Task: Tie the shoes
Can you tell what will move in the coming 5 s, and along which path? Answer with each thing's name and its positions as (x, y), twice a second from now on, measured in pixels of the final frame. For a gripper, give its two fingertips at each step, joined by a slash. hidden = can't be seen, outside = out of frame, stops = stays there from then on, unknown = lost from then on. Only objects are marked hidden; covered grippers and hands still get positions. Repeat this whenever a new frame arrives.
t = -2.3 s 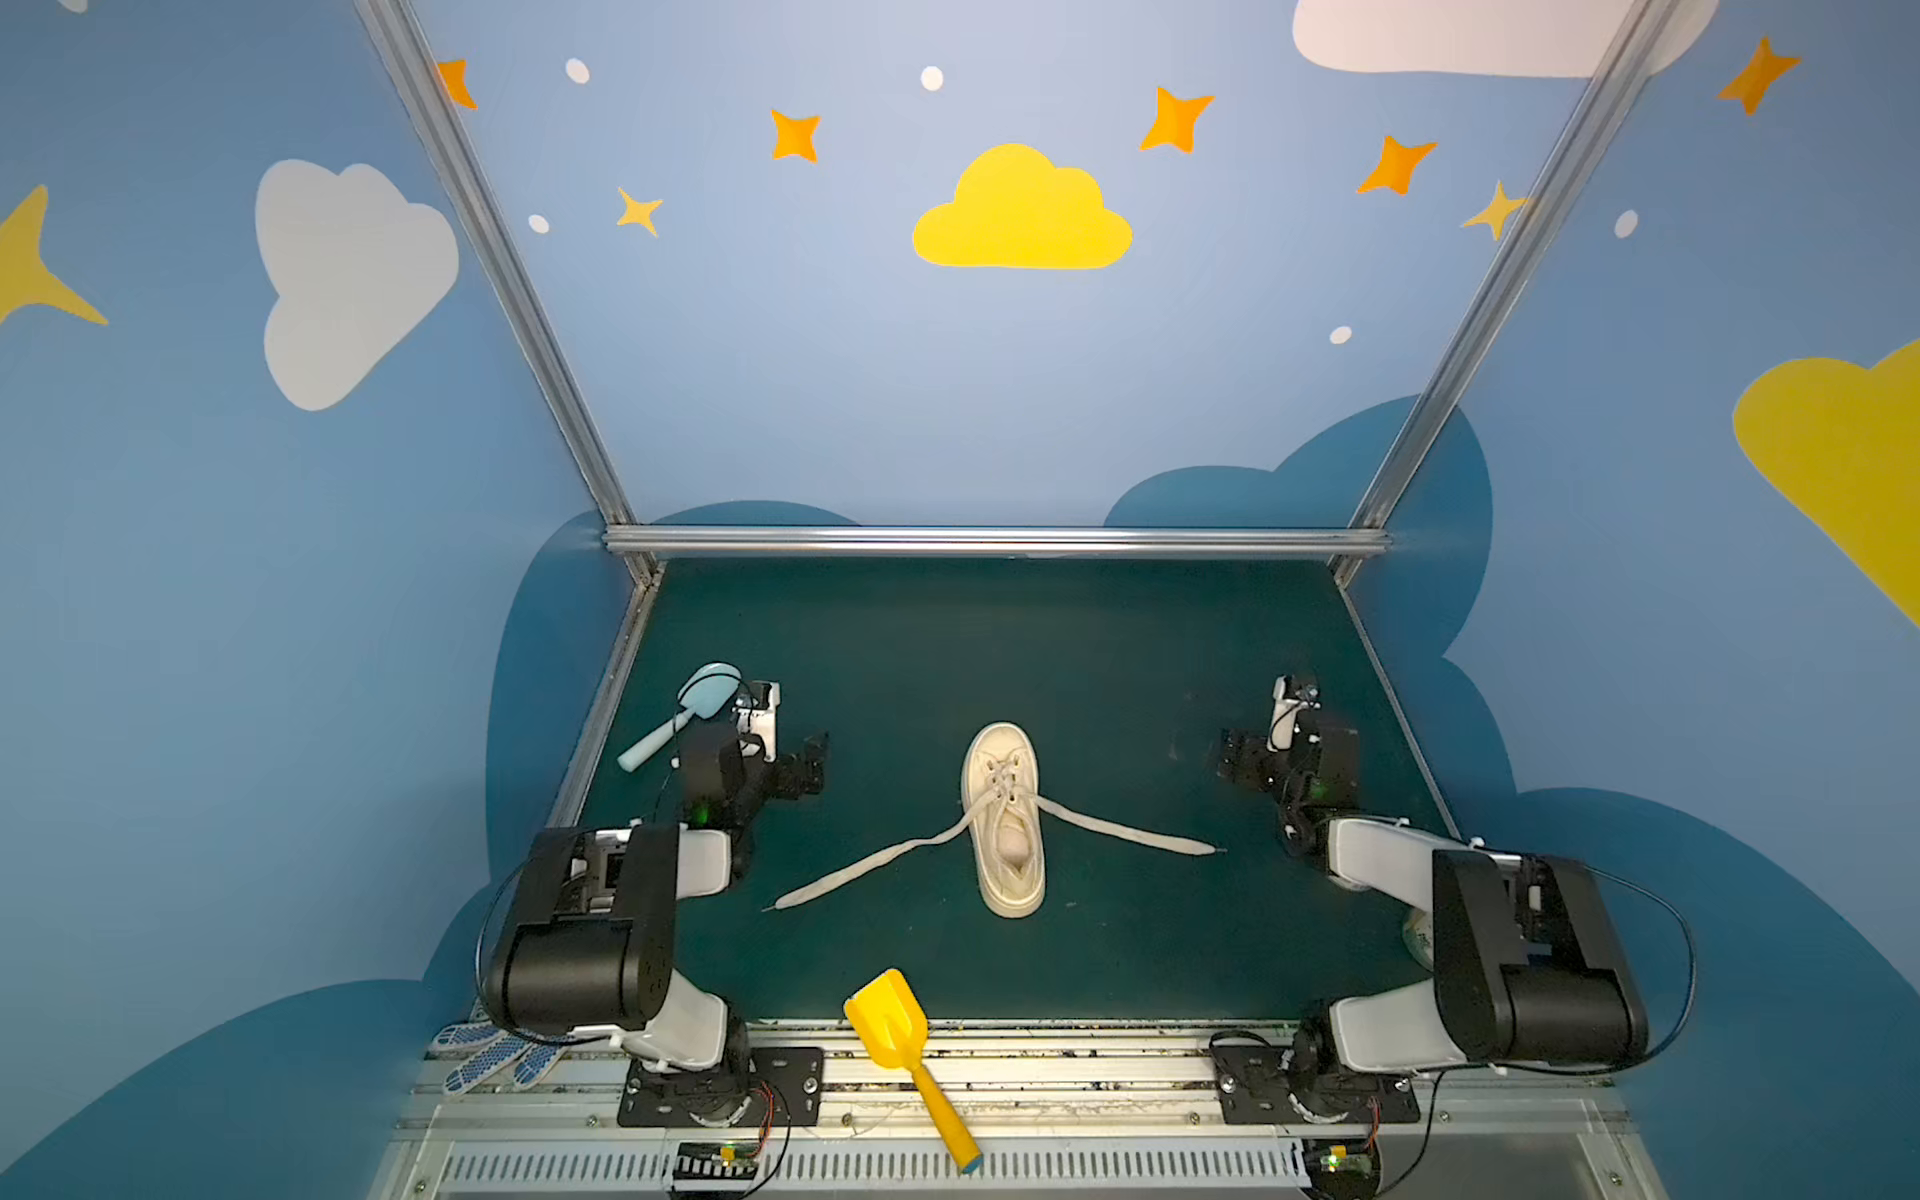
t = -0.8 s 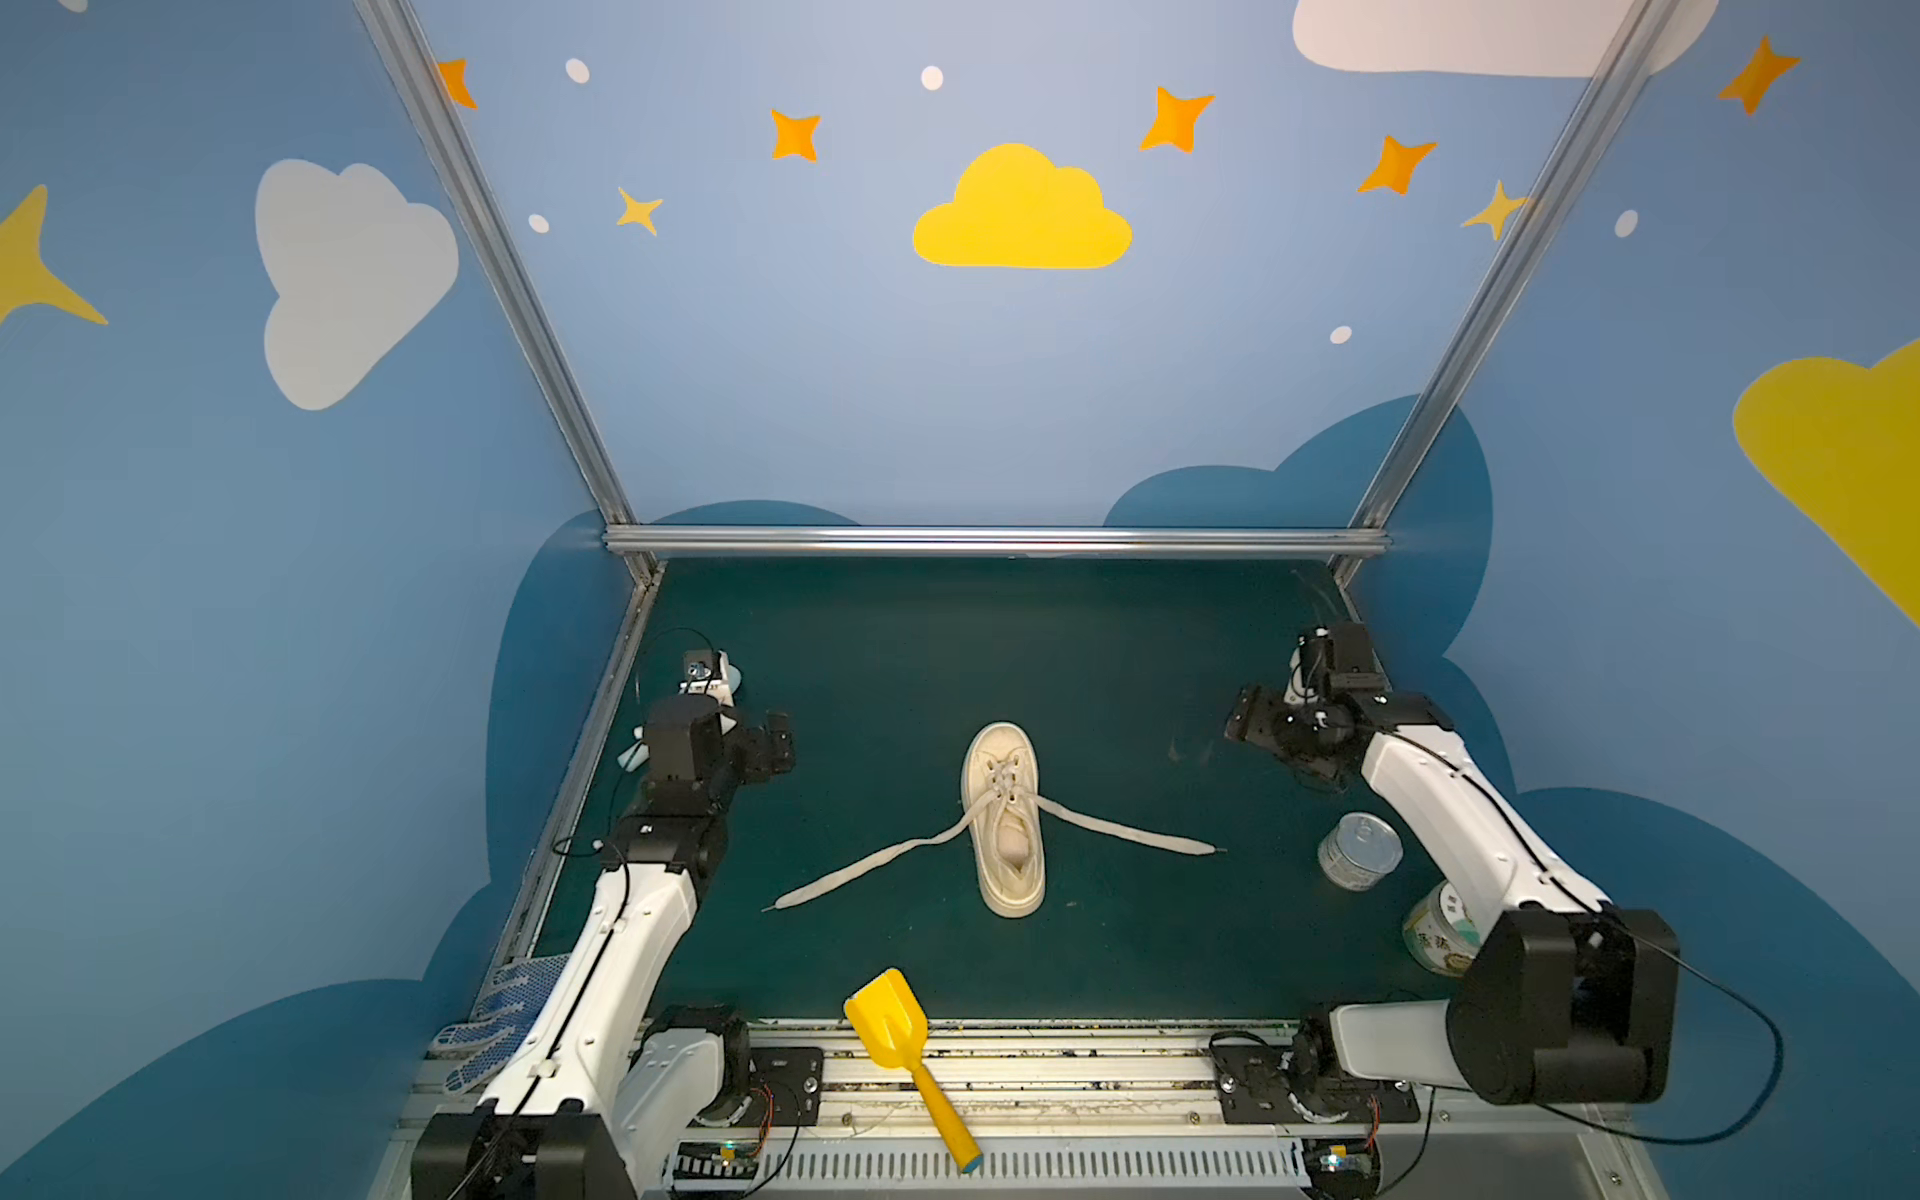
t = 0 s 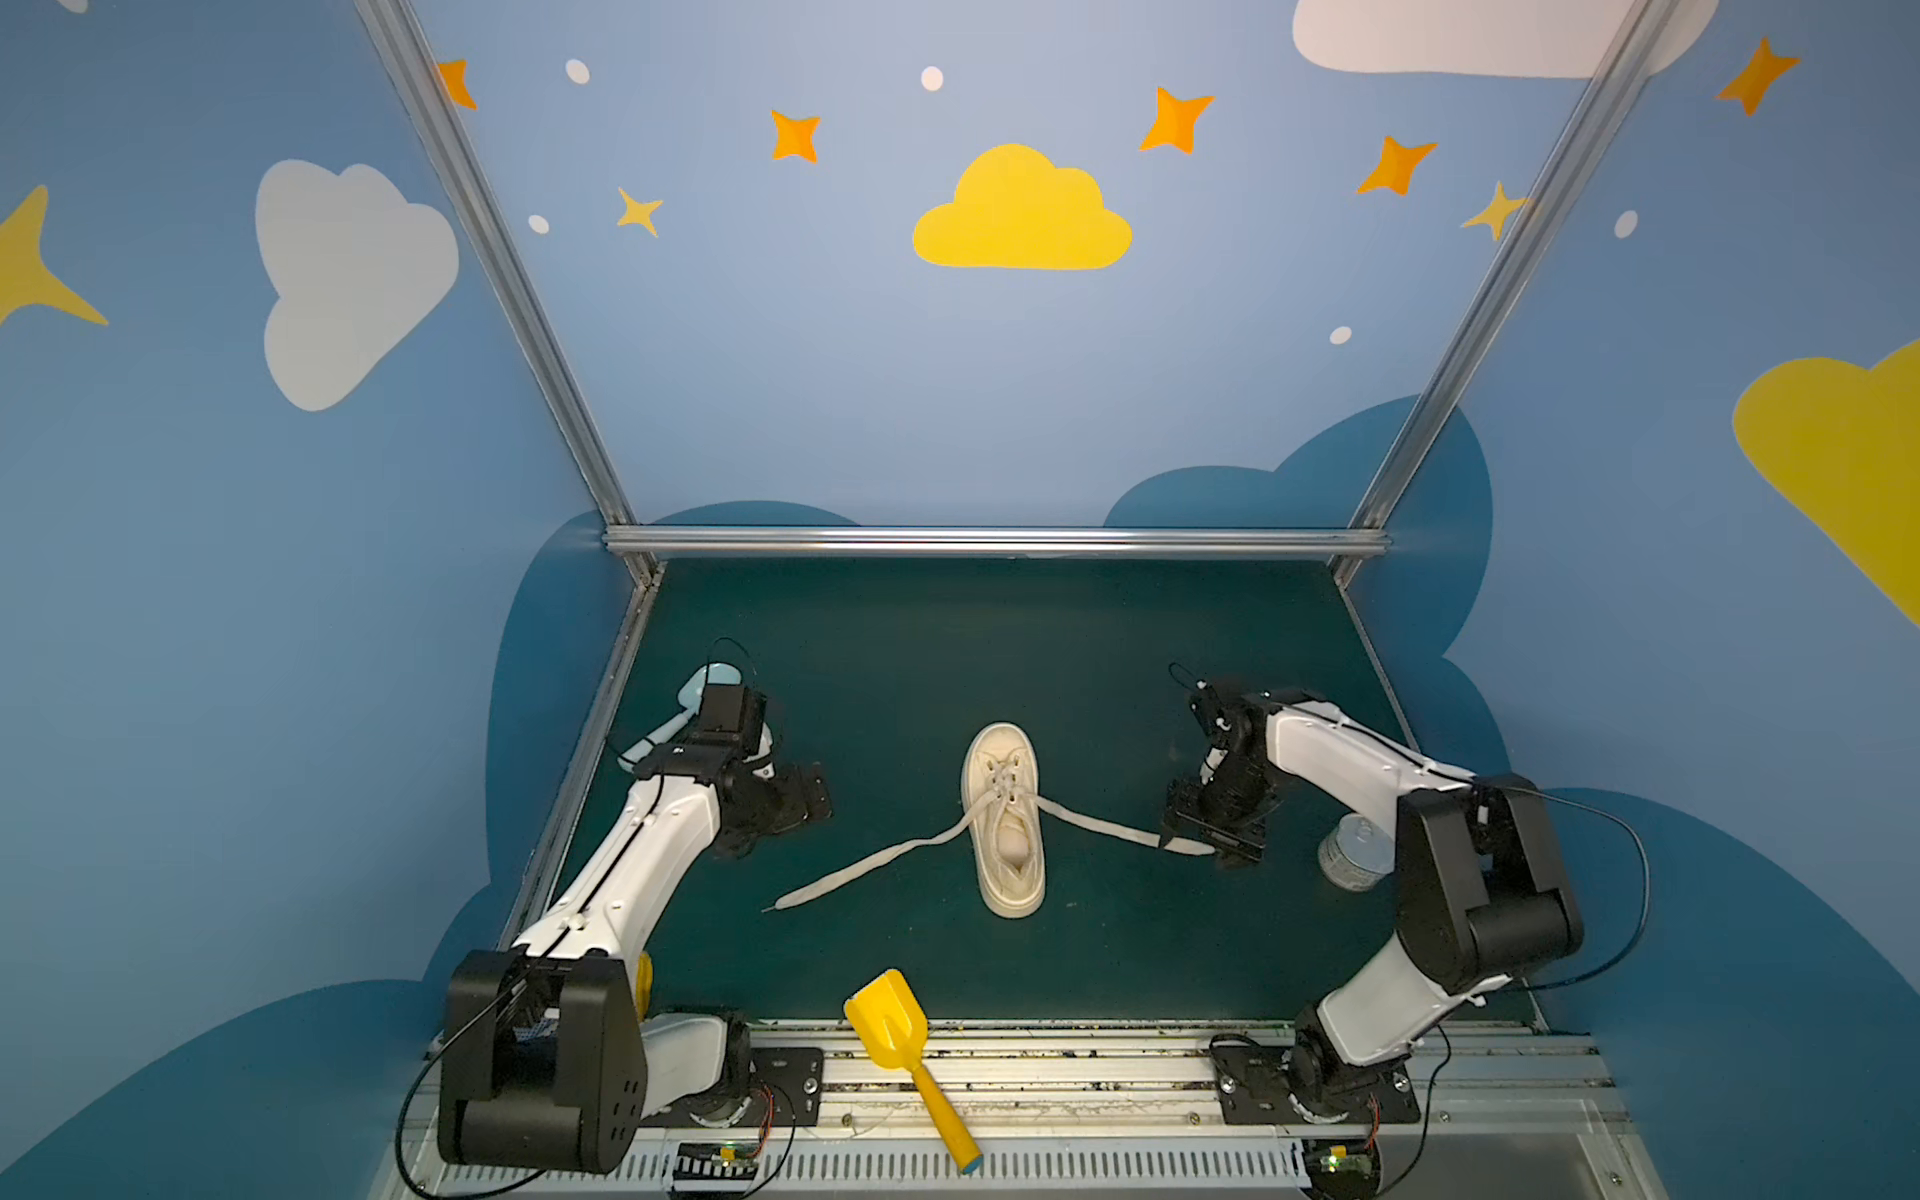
white shoelace: (996, 819) (995, 819) (993, 819) (983, 817) (974, 809) (957, 812) (938, 817) (921, 822) stops
left gripper: (819, 771)/(828, 813) (831, 783)/(840, 823) (844, 796)/(853, 832) (853, 808)/(862, 841) (867, 805)/(876, 841) (872, 795)/(879, 833) (871, 788)/(877, 827) (861, 789)/(873, 831) (857, 802)/(867, 840) (860, 814)/(871, 854) (866, 823)/(880, 863)
right gripper: (1173, 804)/(1164, 846) (1169, 814)/(1168, 847) (1165, 823)/(1172, 849) (1157, 815)/(1163, 827) (1143, 760)/(1147, 769) (1061, 730)/(1064, 739) (983, 723)/(987, 732) (936, 744)/(942, 753) (915, 765)/(923, 774) (899, 769)/(915, 781) (894, 740)/(917, 755)

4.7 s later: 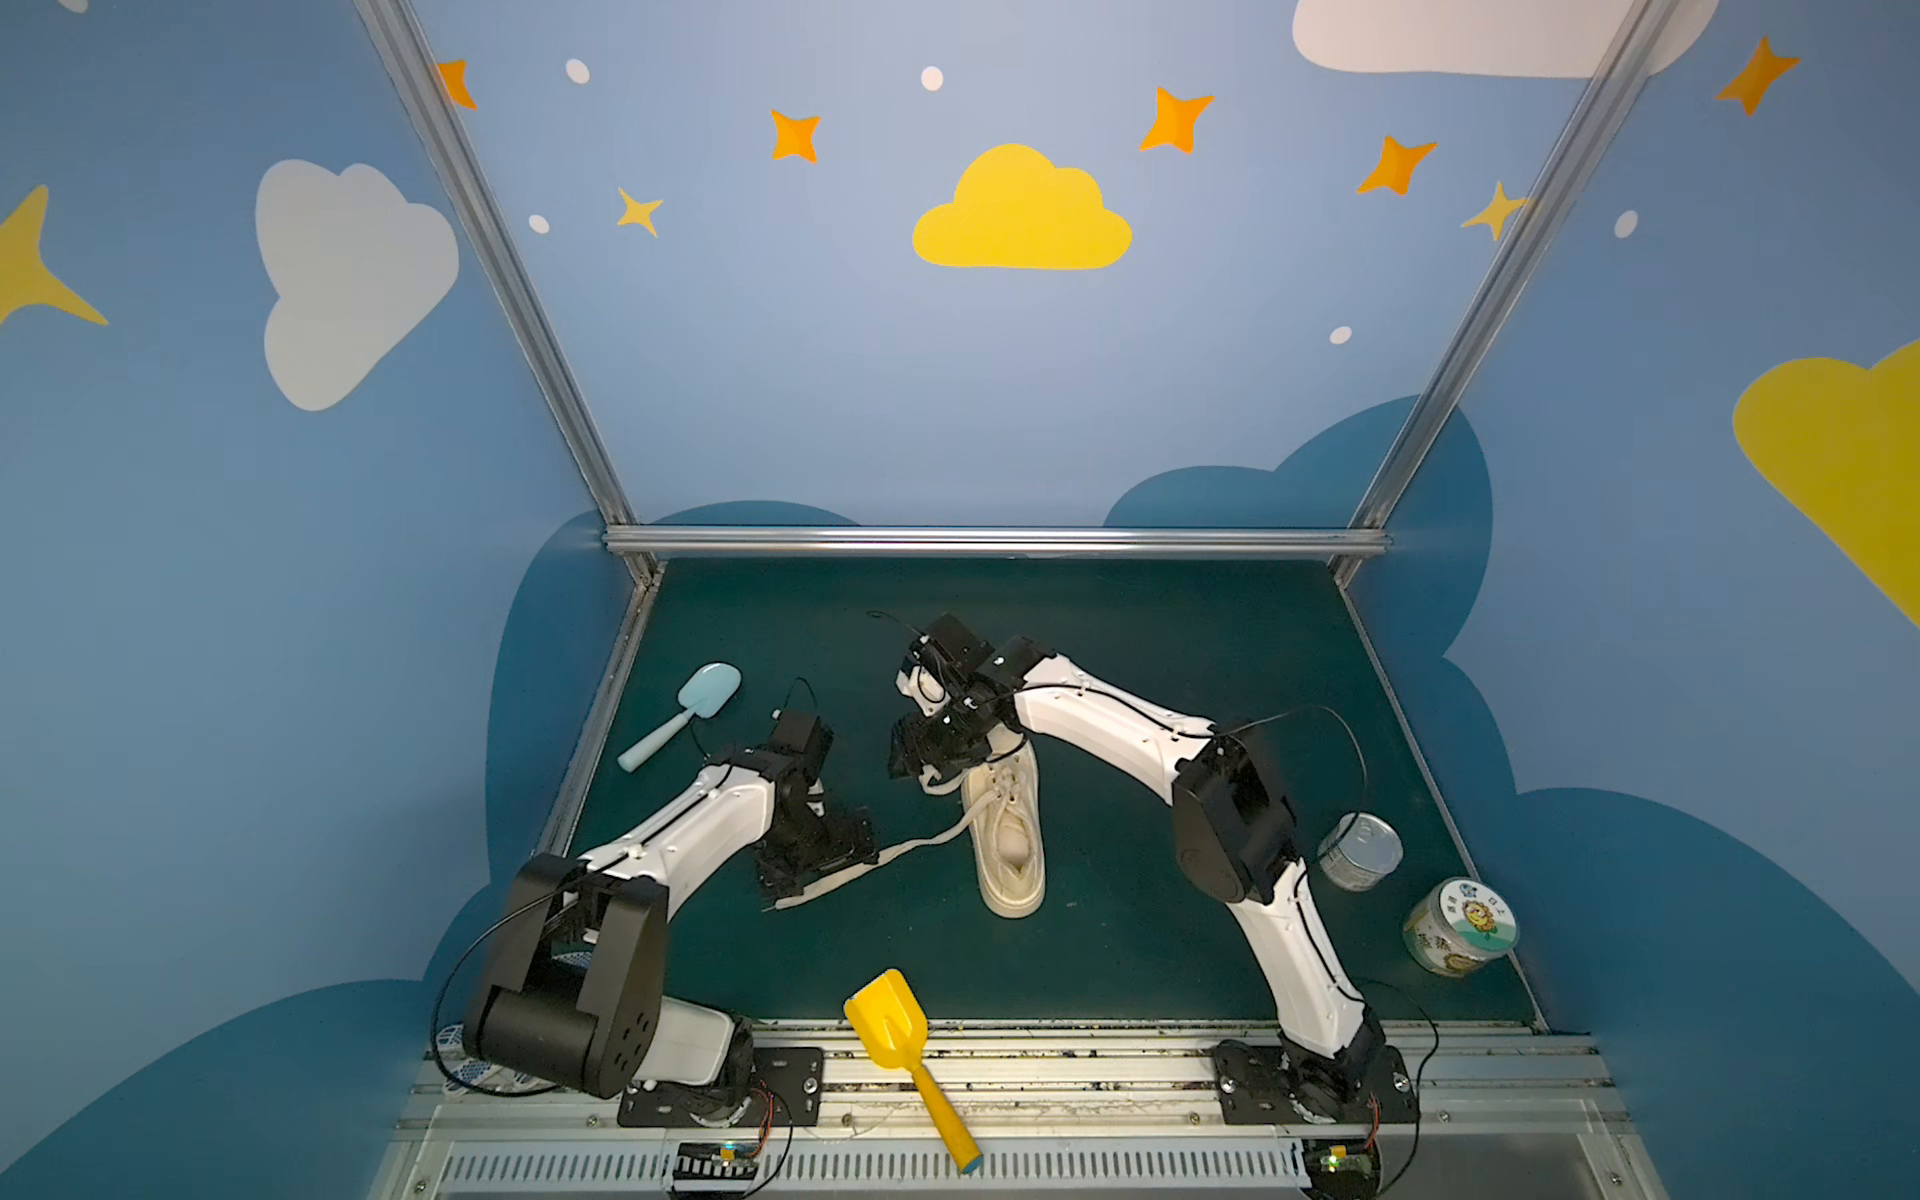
white shoelace: (915, 828) (915, 825) (915, 825) (915, 825) (915, 825) (914, 826) (915, 827) (923, 825) (950, 794) (976, 768) (994, 771)
left gripper: (864, 819)/(876, 861) (867, 825)/(882, 864) (861, 819)/(882, 861) (886, 799)/(899, 841) (878, 797)/(886, 840) (878, 832)/(886, 860) (877, 846)/(883, 862) (886, 846)/(892, 856) (916, 781)/(925, 787) (986, 725)/(996, 728) (1061, 727)/(1078, 730)
right gripper: (894, 765)/(915, 780) (894, 723)/(918, 738) (894, 754)/(921, 766) (924, 721)/(924, 751) (982, 679)/(971, 709) (1043, 667)/(1030, 695) (1066, 670)/(1050, 698) (1083, 667)/(1065, 696) (1101, 671)/(1083, 701) (1132, 665)/(1113, 695) (1163, 663)/(1142, 693)

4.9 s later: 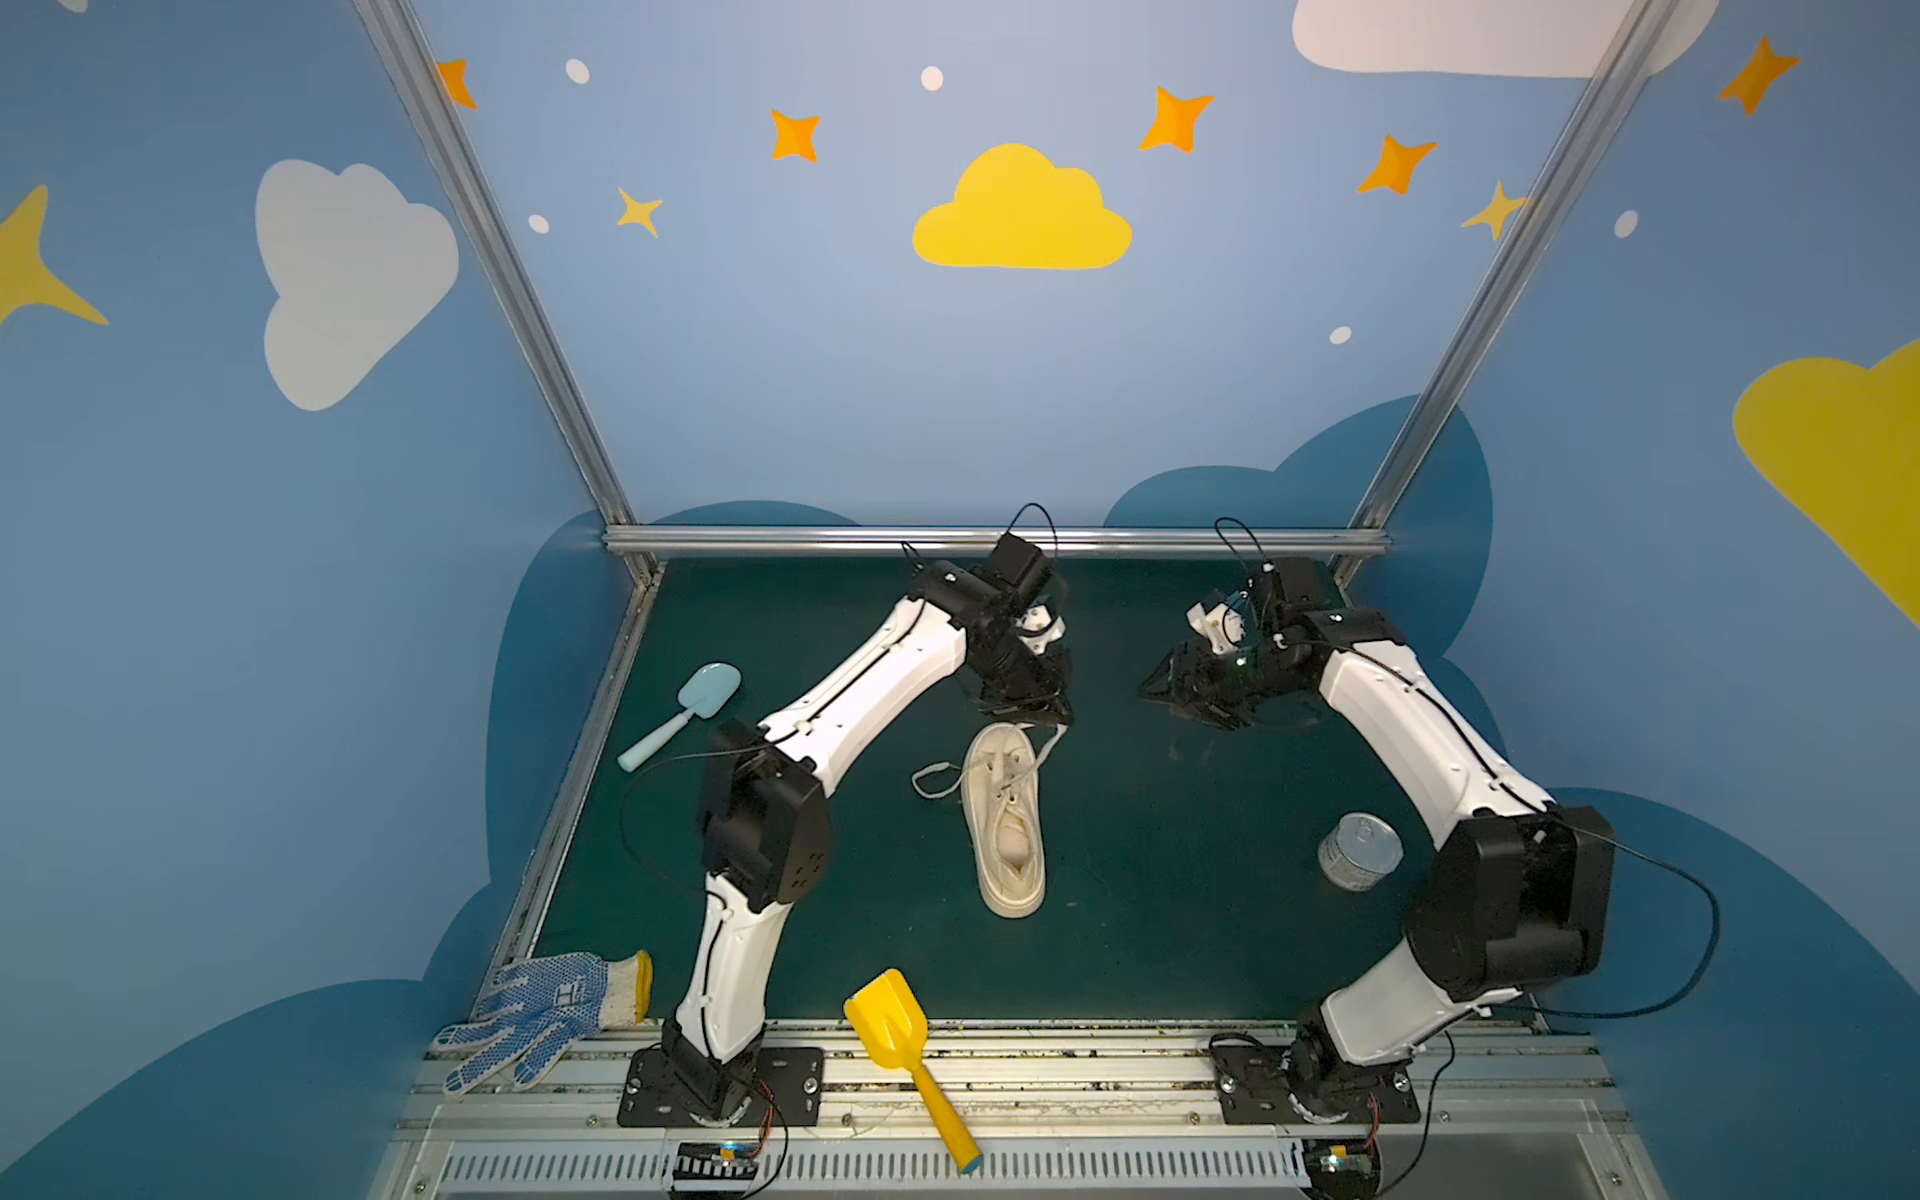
left gripper: (1056, 720)/(1068, 723) (1083, 756)/(1115, 759) (1109, 756)/(1153, 749) (1090, 693)/(1127, 684) (969, 736)/(1005, 722) (945, 771)/(979, 752) (942, 787)/(974, 765) (949, 792)/(977, 772) (969, 793)/(992, 782) (977, 796)/(996, 786) (985, 799)/(1000, 790)
right gripper: (1158, 663)/(1137, 693) (1183, 663)/(1162, 693) (1198, 670)/(1178, 700) (1166, 755)/(1187, 796) (1101, 797)/(1113, 841) (1061, 793)/(1070, 828) (1043, 790)/(1052, 815) (1039, 791)/(1047, 807) (1040, 787)/(1046, 799) stops

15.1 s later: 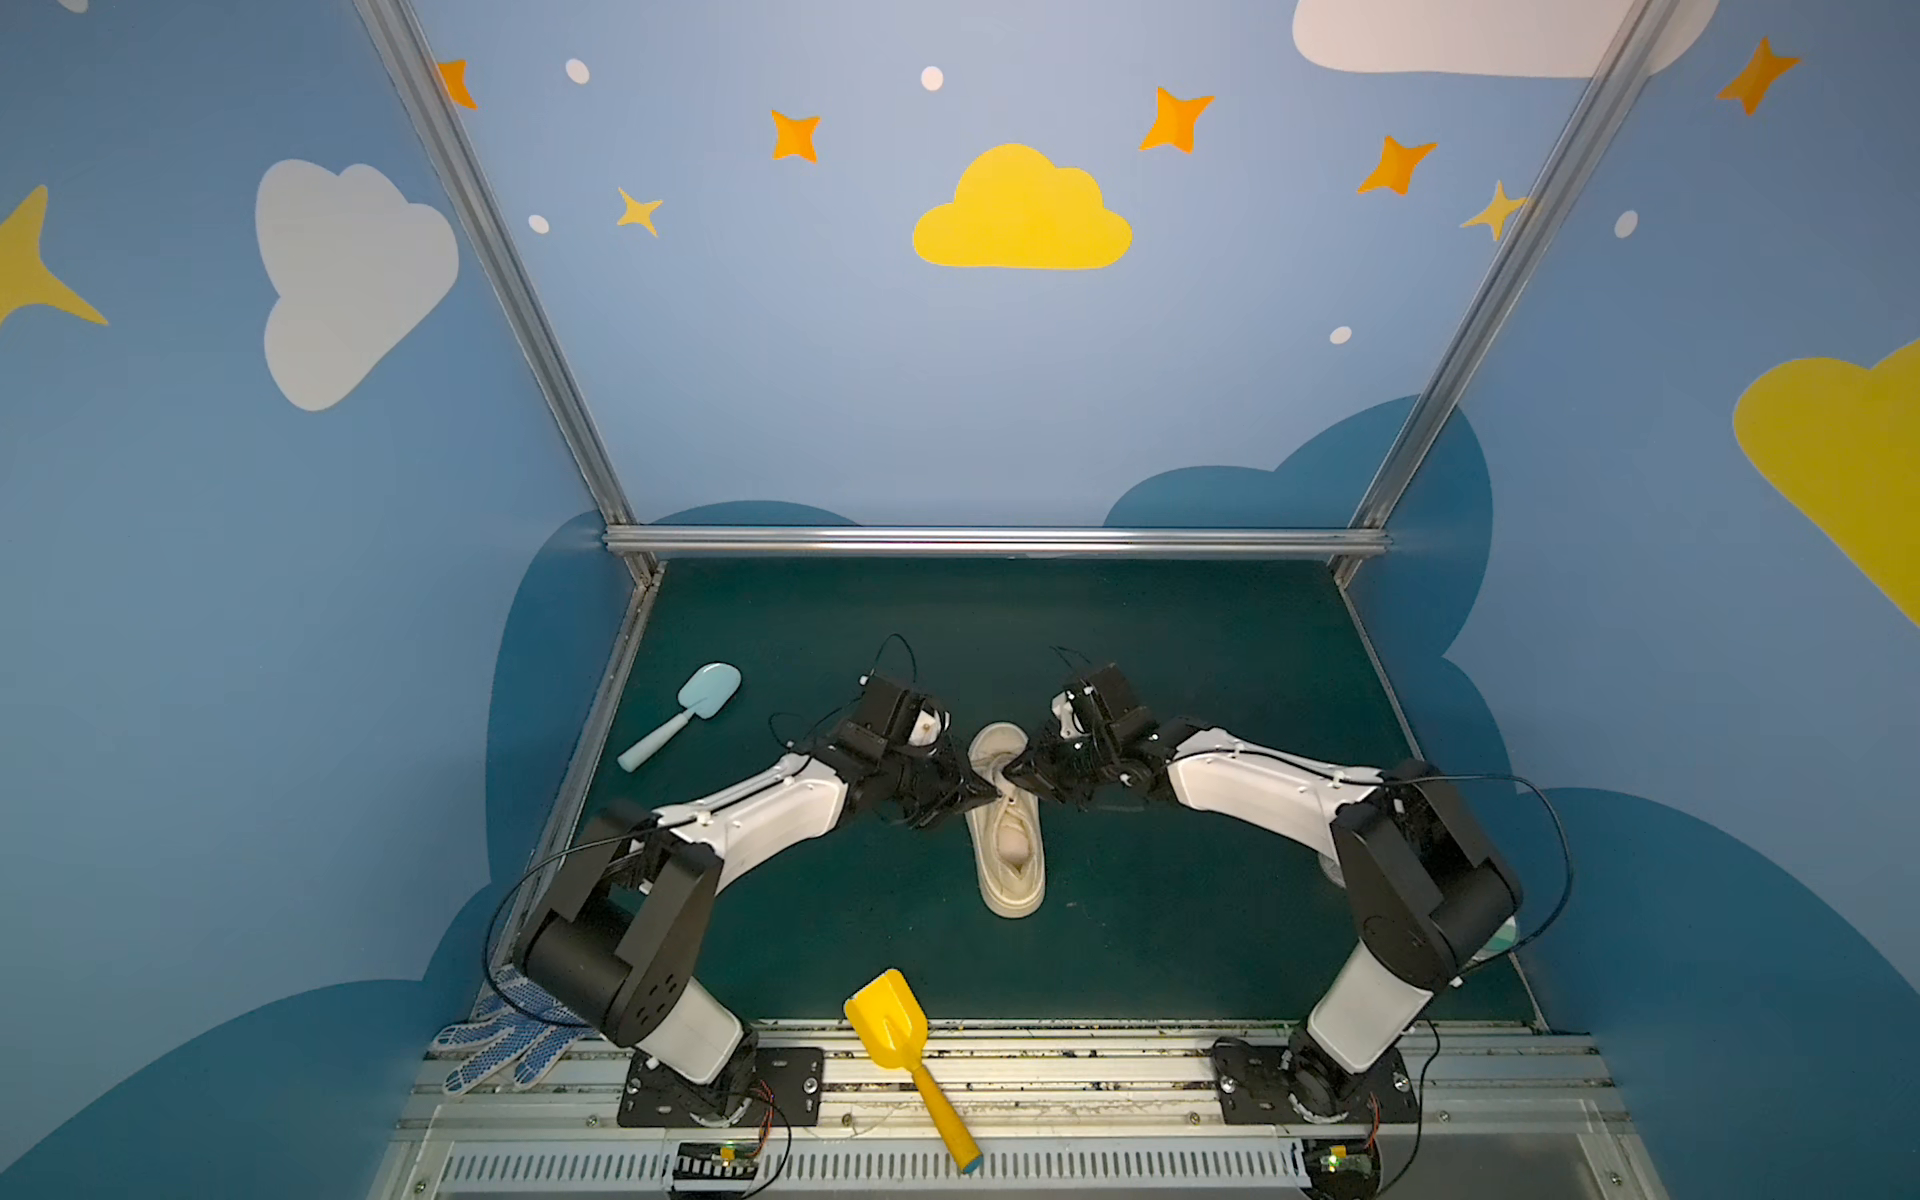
left gripper: (993, 795)/(999, 789) (984, 764)/(990, 758) (1009, 690)/(1015, 684) (1013, 691)/(1019, 685) (1004, 697)/(1011, 690) (950, 756)/(970, 731) (920, 791)/(949, 756) (928, 785)/(950, 752) (923, 777)/(934, 750) (899, 770)/(906, 759) (879, 774)/(885, 768)
right gripper: (1005, 768)/(1017, 783) (1035, 752)/(1051, 776) (1040, 735)/(1051, 759) (1012, 718)/(1031, 741) (1017, 696)/(1026, 711) (1021, 704)/(1028, 715) (1024, 709)/(1030, 718) (1028, 713)/(1034, 722) (1055, 725)/(1060, 734) (1112, 744)/(1115, 755) (1175, 768)/(1178, 780)

